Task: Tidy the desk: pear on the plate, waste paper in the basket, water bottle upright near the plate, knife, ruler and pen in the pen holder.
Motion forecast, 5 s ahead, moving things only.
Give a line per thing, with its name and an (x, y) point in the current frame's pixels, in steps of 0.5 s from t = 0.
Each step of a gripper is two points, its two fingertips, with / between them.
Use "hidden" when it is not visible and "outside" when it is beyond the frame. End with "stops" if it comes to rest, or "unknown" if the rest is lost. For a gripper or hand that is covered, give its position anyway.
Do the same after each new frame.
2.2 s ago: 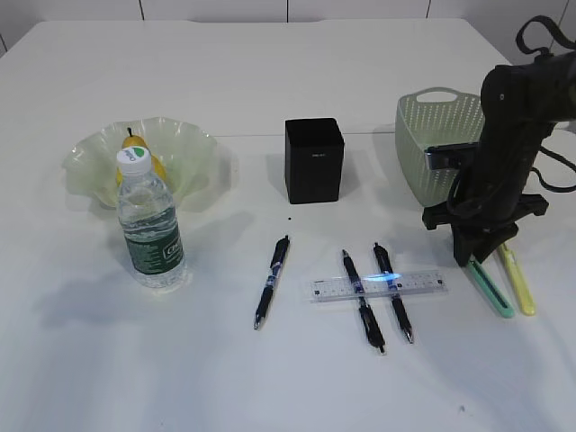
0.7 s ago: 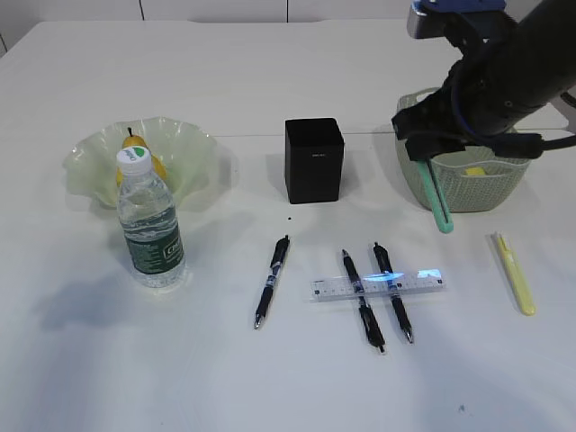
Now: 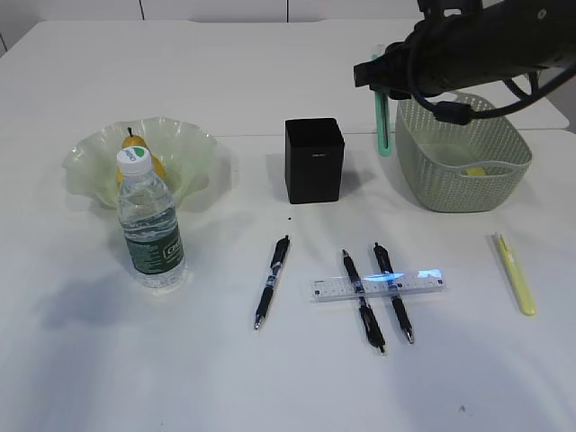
green utility knife: (382, 101) (332, 76) (320, 82) (318, 111) (317, 125) (309, 145) (307, 152) stops
robot's right gripper: (375, 81)/(384, 80) (322, 56)/(331, 54) (316, 66)/(325, 65) (314, 94)/(322, 92) (312, 106)/(323, 104) (309, 113)/(326, 109) (321, 93)/(340, 88) (444, 140)/(466, 135) (515, 203)/(538, 199) (513, 240)/(535, 238) (507, 250)/(536, 249)

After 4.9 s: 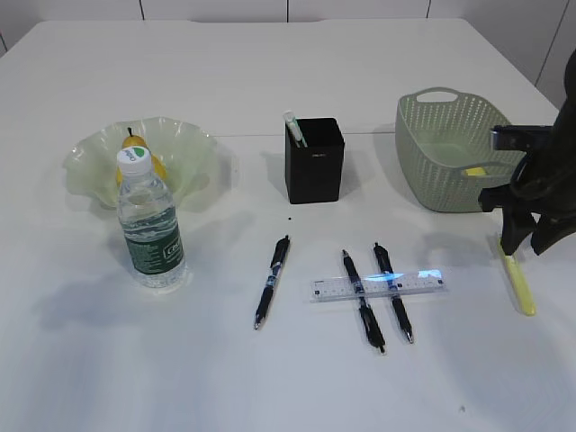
yellow utility knife: (514, 274) (514, 274) (514, 274) (514, 274) (514, 273) (512, 257) (487, 208) (410, 154) (358, 102) (329, 93) (314, 94)
robot's right gripper: (511, 249)/(537, 249) (503, 260)/(533, 260) (499, 260)/(529, 261) (500, 260)/(527, 261) (507, 263)/(519, 263) (516, 239)/(527, 239) (481, 207)/(492, 205) (397, 132)/(407, 131) (351, 97)/(360, 95) (321, 82)/(328, 79) (310, 86)/(317, 83)

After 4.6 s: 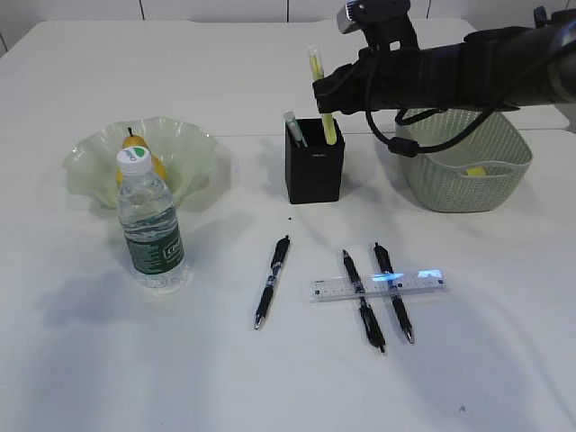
yellow utility knife: (322, 95) (311, 93) (311, 151) stops
robot's right gripper: (319, 91)/(326, 87) (307, 89)/(315, 86) (304, 110)/(315, 104) (303, 98)/(319, 93) (308, 71)/(325, 67) (363, 77)/(382, 72) (431, 127)/(453, 119) (457, 185)/(473, 170) (387, 209)/(385, 185) (347, 223)/(342, 200) (322, 290)/(315, 261)

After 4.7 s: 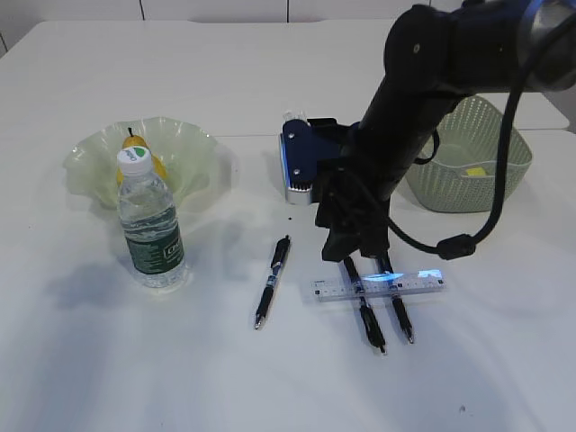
clear plastic ruler: (378, 285) (378, 285) (378, 285) (378, 285) (378, 285) (378, 286) (380, 287) (380, 287) (376, 276) (376, 236) (360, 146)
robot's right gripper: (331, 254)/(325, 226) (326, 296)/(318, 267) (331, 301)/(324, 273) (334, 305)/(328, 277) (335, 306)/(329, 278) (335, 306)/(329, 278) (334, 303)/(330, 282) (335, 303)/(330, 282) (332, 296)/(328, 276) (331, 253)/(328, 233) (356, 119)/(363, 101)

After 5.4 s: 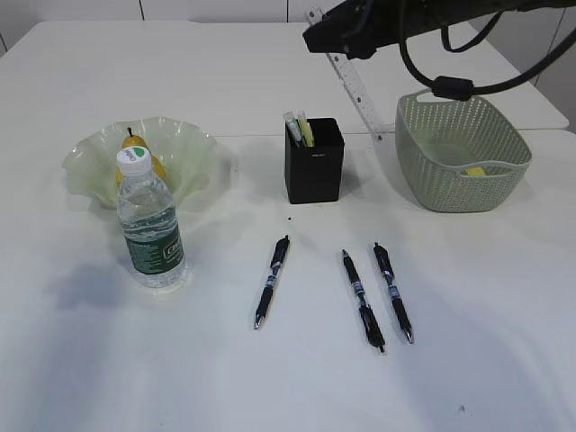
clear plastic ruler: (347, 76) (314, 66) (308, 74) (308, 98) (309, 118) (310, 128) (311, 135) (312, 139) (313, 142) stops
robot's right gripper: (312, 41)/(326, 28) (294, 27)/(310, 20) (289, 34)/(304, 27) (293, 57)/(307, 50) (291, 78)/(305, 71) (291, 85)/(304, 79) (289, 86)/(305, 79) (292, 57)/(309, 53) (306, 46)/(323, 40) (370, 30)/(392, 20) (399, 167)/(426, 156)

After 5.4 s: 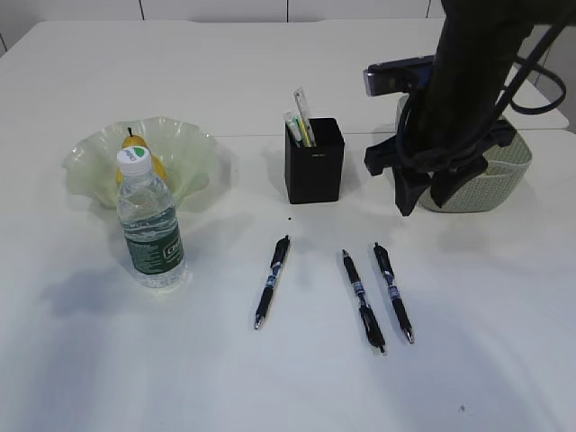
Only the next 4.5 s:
black pen: (393, 293) (393, 293) (393, 293) (393, 293) (393, 293) (393, 293) (396, 291) (419, 248) (402, 187) (359, 106)
robot's right gripper: (404, 209)/(434, 202) (390, 254)/(417, 247) (375, 253)/(403, 249) (372, 257)/(399, 254) (371, 266)/(398, 263) (372, 267)/(392, 265) (377, 268)/(388, 266) (386, 205)/(397, 203) (389, 153)/(400, 150) (347, 72)/(357, 70)

